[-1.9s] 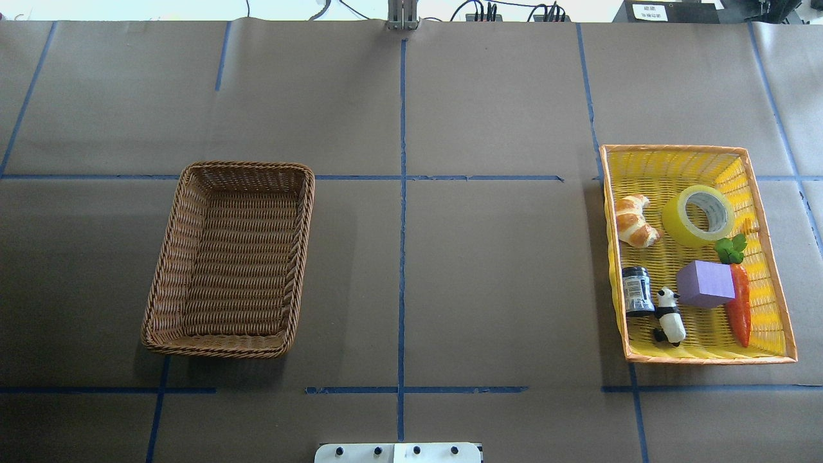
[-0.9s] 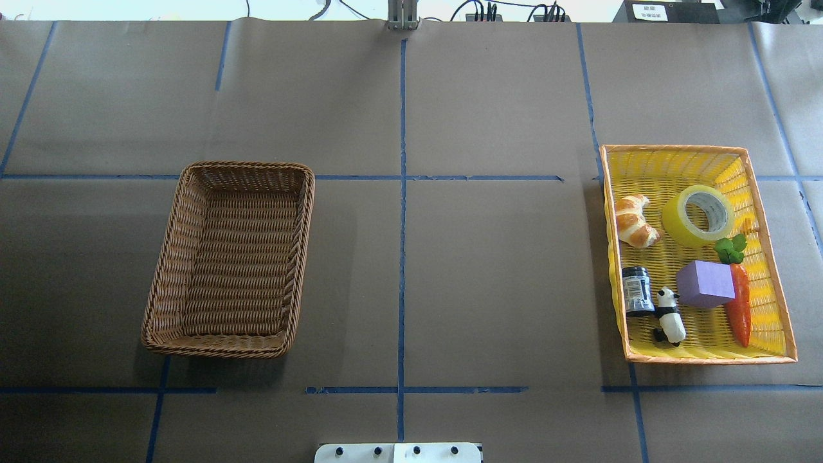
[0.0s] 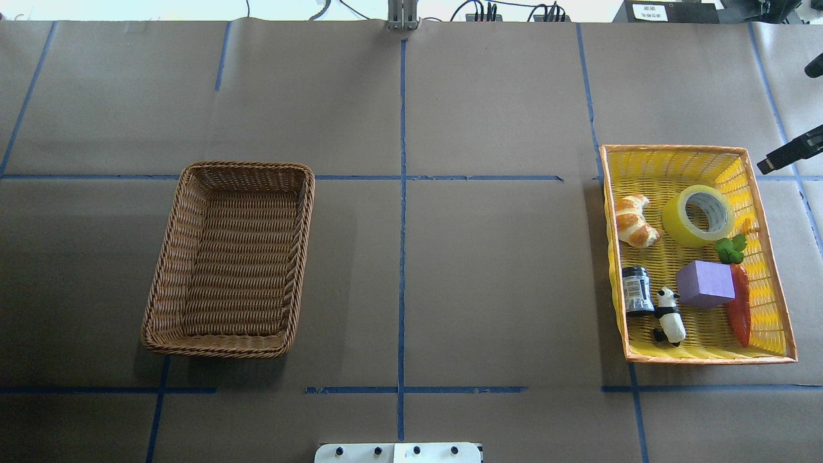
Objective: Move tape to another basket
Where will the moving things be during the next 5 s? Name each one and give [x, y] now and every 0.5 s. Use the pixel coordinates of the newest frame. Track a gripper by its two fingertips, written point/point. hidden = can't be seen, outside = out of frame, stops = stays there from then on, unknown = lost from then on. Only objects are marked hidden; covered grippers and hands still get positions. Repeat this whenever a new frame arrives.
yellow tape roll: [698, 216] [698, 216] [698, 216] [698, 216] [694, 217] [702, 198] [702, 170] [661, 139] [622, 124] [555, 128] [514, 166]
robot's left gripper: outside outside outside outside outside outside outside outside outside [31, 115]/[44, 78] [140, 148]/[145, 104]
robot's right gripper: [761, 169]/[802, 151] [717, 185]/[754, 166] [701, 199]/[737, 181] [694, 213]/[726, 195] [698, 212]/[713, 204] [712, 197]/[720, 193] [719, 166]/[727, 163] [682, 137]/[691, 137] [625, 125]/[633, 126] [565, 138]/[572, 141] [520, 177]/[526, 179]

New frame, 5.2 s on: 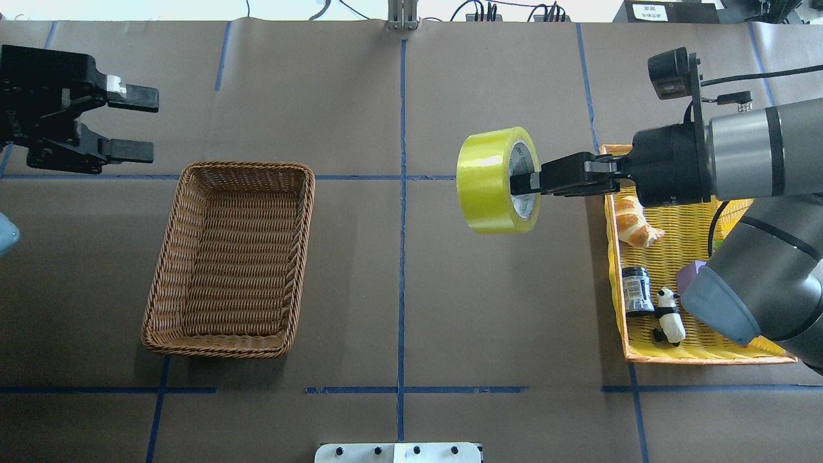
yellow tape roll: [499, 180] [465, 207] [448, 215] [438, 220] [430, 234] [423, 248] [417, 261] [415, 265] stops
robot's left gripper: [171, 152]/[174, 99] [253, 166]/[239, 79] [293, 175]/[258, 60] [337, 223]/[311, 122] [382, 298]/[370, 232] [393, 302]/[380, 236] [397, 291]/[382, 221] [398, 270]/[379, 195] [410, 262]/[390, 181] [432, 254]/[422, 195] [440, 237]/[439, 220]
robot's right gripper: [502, 193]/[508, 195] [469, 218]/[473, 219] [455, 223]/[457, 226] [443, 227]/[445, 230] [439, 234]/[441, 237] [429, 254]/[432, 257] [420, 270]/[423, 272] stops

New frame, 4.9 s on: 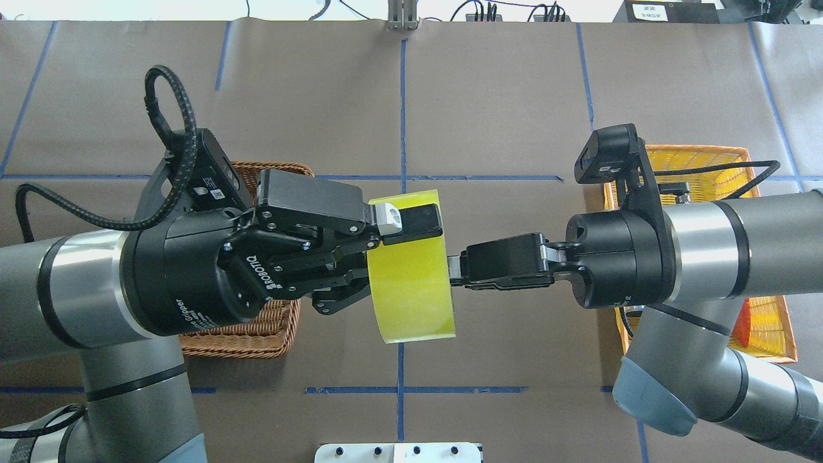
yellow tape roll: [411, 266] [408, 271] [406, 271] [401, 266] [397, 250] [390, 212] [338, 213] [286, 213] [242, 215] [228, 220] [229, 238]
robot's left gripper: [440, 239]/[438, 217] [439, 237]/[437, 221] [437, 236]/[434, 220] [432, 232]/[429, 215] [425, 212]/[423, 196] [416, 184]/[420, 172] [369, 189]/[378, 181] [313, 203]/[324, 199] [268, 214]/[279, 212] [256, 220]/[267, 219] [256, 239]/[266, 239]
robot's right gripper: [415, 272]/[418, 275] [414, 267]/[417, 270] [423, 249]/[434, 264] [437, 229]/[448, 247] [468, 188]/[487, 212] [515, 132]/[549, 166] [550, 126]/[595, 151] [596, 151]/[648, 155] [695, 171]/[746, 159] [772, 174]/[820, 157] [780, 175]/outside

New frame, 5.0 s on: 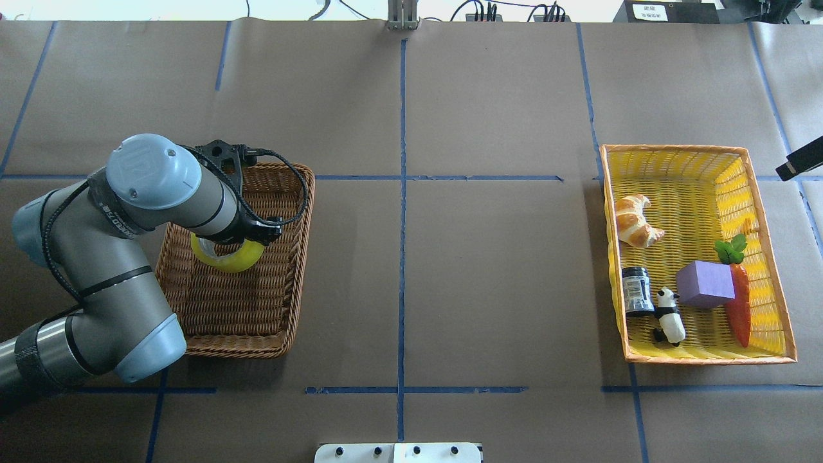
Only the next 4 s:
yellow tape roll: [229, 239] [244, 248] stops
robot's left gripper: [256, 241]/[267, 241] [232, 239]/[280, 241] [147, 179]/[199, 195] outside/[18, 155] outside outside outside stops
robot's right gripper: [781, 175]/outside [786, 175]/outside outside outside outside stops

